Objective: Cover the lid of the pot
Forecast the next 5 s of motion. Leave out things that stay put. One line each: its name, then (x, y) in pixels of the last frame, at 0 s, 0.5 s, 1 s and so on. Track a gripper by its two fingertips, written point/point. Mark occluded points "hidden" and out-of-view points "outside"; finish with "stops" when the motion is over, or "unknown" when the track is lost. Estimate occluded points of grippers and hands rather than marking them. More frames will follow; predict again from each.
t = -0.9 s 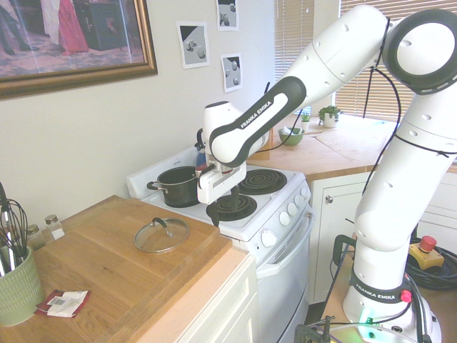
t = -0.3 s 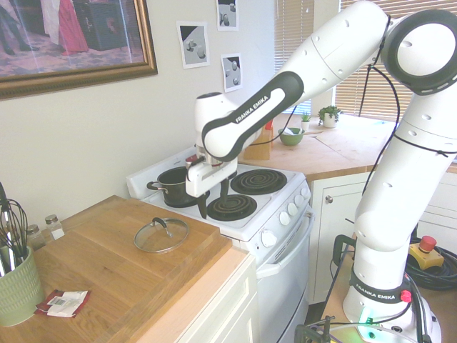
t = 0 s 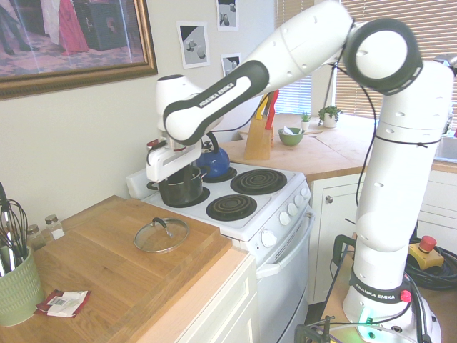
glass pot lid: (161, 234) (161, 234) (161, 234) (161, 234) (162, 234) (163, 231) (155, 202) (171, 168) (178, 164) (179, 171) (178, 171)
robot gripper: (169, 203)/(189, 188) (156, 222)/(176, 206) (150, 233)/(171, 217) (152, 234)/(170, 221) (156, 232)/(165, 226) (158, 227)/(164, 223) (150, 198)/(157, 194) (166, 163)/(173, 161) (173, 159)/(179, 156) (174, 166)/(180, 164) (173, 166)/(179, 164)

